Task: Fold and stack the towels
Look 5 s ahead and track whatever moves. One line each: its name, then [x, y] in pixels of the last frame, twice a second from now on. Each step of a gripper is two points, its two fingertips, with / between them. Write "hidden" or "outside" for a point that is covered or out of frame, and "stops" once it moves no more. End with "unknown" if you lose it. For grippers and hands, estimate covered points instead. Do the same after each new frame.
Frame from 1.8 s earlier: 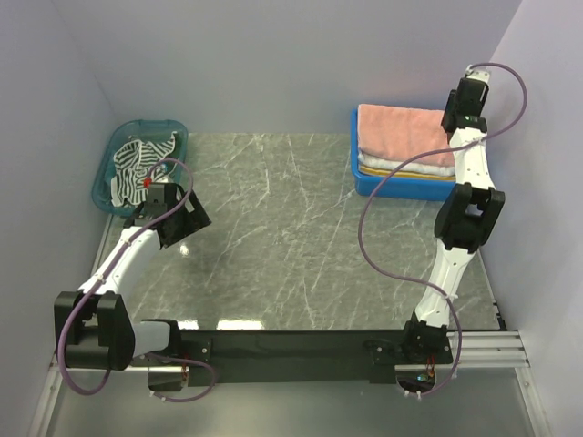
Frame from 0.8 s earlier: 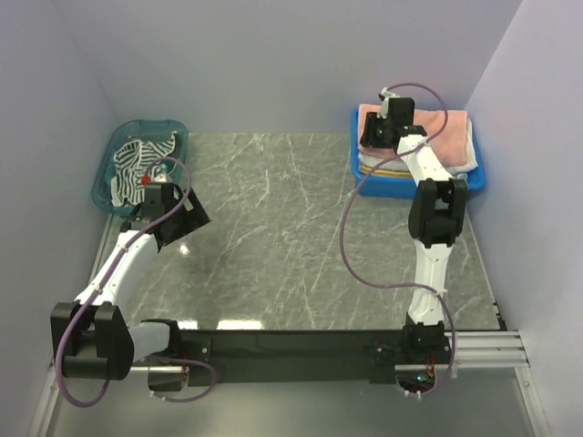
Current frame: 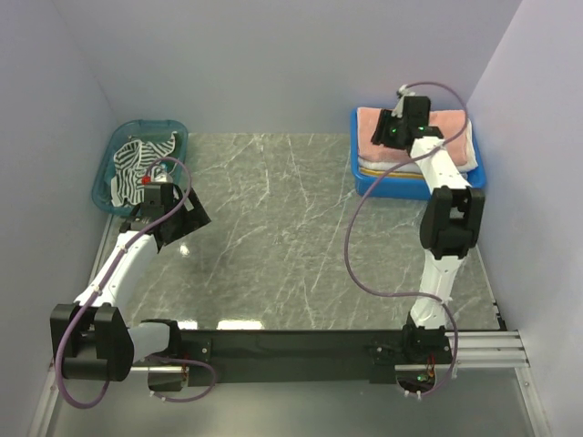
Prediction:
green and white striped towel: [141, 169] [141, 169] [141, 169] [141, 169] [141, 169] [141, 169] [142, 169] [150, 148] [189, 143] [268, 231] [283, 265]
robot's left gripper: [182, 233]/[209, 219] [182, 233]/[209, 219] [182, 233]/[208, 219] [167, 223]/[194, 208] [153, 222]/[180, 204] [133, 193]/[156, 171] [144, 193]/[160, 176] [139, 154]/[139, 153] [191, 60]/[192, 59] [300, 228]/[301, 228] [272, 297]/[296, 303]
robot's right gripper: [373, 140]/[386, 142] [438, 136]/[449, 142] [442, 157]/[452, 165] [415, 134]/[436, 145] [403, 181]/[425, 190] [366, 208]/[387, 209] [346, 228]/[367, 221] [345, 229]/[367, 221] [351, 229]/[373, 223] [354, 228]/[377, 223] [338, 238]/[356, 237]

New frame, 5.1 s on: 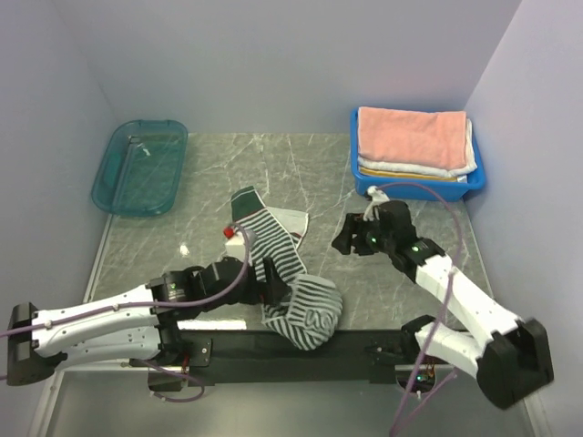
robot's left gripper: [262, 286]/[289, 288] [228, 218]/[253, 207] [239, 186]/[264, 176] [237, 189]/[260, 181] [235, 196]/[256, 188] [233, 198]/[251, 191] [237, 199]/[243, 196] [238, 200]/[238, 200] [211, 201]/[211, 201] [202, 243]/[210, 236] [201, 247]/[219, 231]
robot's right gripper: [332, 243]/[349, 242] [304, 217]/[318, 215] [298, 220]/[313, 218] [296, 215]/[306, 214] [299, 217]/[299, 217] [300, 216]/[300, 216] [299, 216]/[299, 216] [301, 217]/[301, 217] [309, 214]/[309, 214] stops

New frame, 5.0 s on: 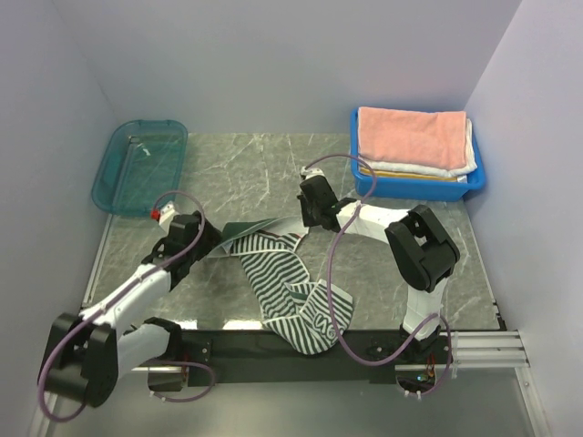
green and white striped towel: [289, 283] [294, 282] [298, 280] [298, 280] [298, 280] [298, 280] [298, 280] [297, 256] [295, 231] [294, 206] [289, 167]
robot's left gripper: [201, 248]/[220, 232] [207, 247]/[228, 236] [221, 237]/[243, 234] [226, 231]/[246, 229] [231, 232]/[253, 233] [229, 235]/[247, 240] [228, 233]/[240, 236] [226, 235]/[232, 236] [224, 226]/[224, 226] [200, 142]/[200, 142] [178, 105]/[178, 105]
robot's right gripper: [307, 217]/[307, 217] [320, 212]/[320, 212] [325, 211]/[325, 211] [324, 212]/[324, 212] [324, 212]/[324, 212] [324, 214]/[324, 214] [324, 214]/[324, 214] [324, 214]/[324, 214] [326, 209]/[326, 209] [347, 123]/[347, 123] [385, 94]/[385, 94]

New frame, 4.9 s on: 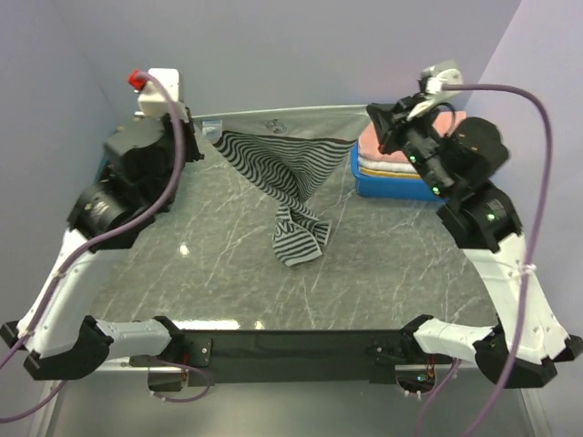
green and white striped towel: [290, 166] [286, 171] [273, 184] [269, 204] [272, 214] [272, 216] [272, 216] [272, 216] [271, 202] [272, 192] [272, 188]
robot's left gripper: [188, 118]/[188, 118] [164, 81]/[164, 81] [175, 63]/[175, 63] [201, 134]/[201, 134] [171, 143]/[198, 136] [194, 217]/[220, 204] [196, 263]/[223, 247] [164, 232]/[192, 215] [159, 237]/[189, 221] [164, 239]/[194, 225] [216, 244]/[245, 236]
robot's right gripper: [373, 103]/[373, 103] [417, 76]/[417, 76] [364, 59]/[364, 59] [314, 115]/[314, 115] [324, 113]/[345, 109] [308, 195]/[328, 187] [283, 304]/[292, 286] [279, 291]/[281, 287] [276, 272]/[276, 272] [281, 191]/[292, 183] [302, 213]/[320, 206]

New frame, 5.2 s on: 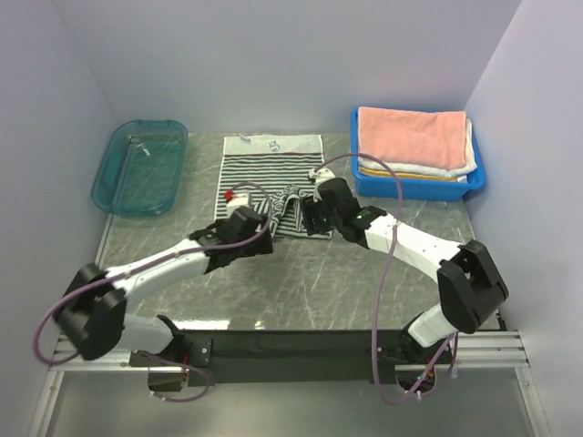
green and white striped towel: [272, 188] [272, 188] [272, 188] [272, 188] [272, 188] [272, 197] [272, 226] [271, 232] [271, 233] [279, 242] [280, 242]
robot's left gripper: [241, 246]/[269, 242] [257, 239]/[282, 235] [261, 240]/[282, 236] [267, 233]/[282, 230] [268, 228]/[268, 228] [219, 214]/[219, 214] [200, 257]/[219, 251] [223, 259]/[240, 253] [239, 288]/[251, 284] [235, 309]/[250, 304] [218, 267]/[244, 256]
robot's right gripper: [304, 224]/[320, 218] [298, 223]/[308, 222] [296, 222]/[298, 222] [296, 223]/[296, 223] [299, 222]/[299, 222] [326, 228]/[326, 228] [334, 298]/[341, 293] [315, 268]/[322, 265] [301, 243]/[306, 242] [314, 221]/[320, 221] [296, 263]/[308, 259]

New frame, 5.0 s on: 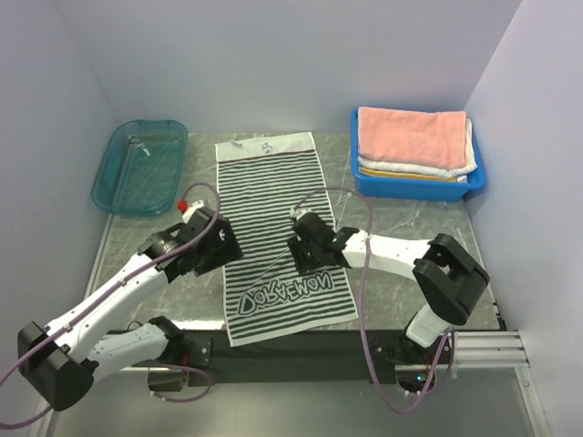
green and white striped towel: [280, 242] [281, 257] [281, 262] [281, 264] [283, 282] [282, 292] stops
robot's left gripper: [215, 265]/[241, 253] [203, 249]/[227, 238] [230, 203]/[245, 196] [230, 215]/[243, 210] [232, 264]/[250, 257] [206, 229]/[229, 219] [198, 211]/[219, 203] [197, 213]/[218, 206] [197, 213]/[218, 207] [199, 215]/[219, 209] [207, 211]/[222, 206]
robot's right gripper: [297, 268]/[310, 262] [304, 311]/[318, 300] [301, 198]/[308, 196] [305, 220]/[312, 219] [313, 273]/[320, 270] [312, 208]/[328, 202] [311, 188]/[322, 183] [308, 195]/[319, 191] [308, 196]/[318, 193] [312, 196]/[312, 196] [311, 196]/[311, 196]

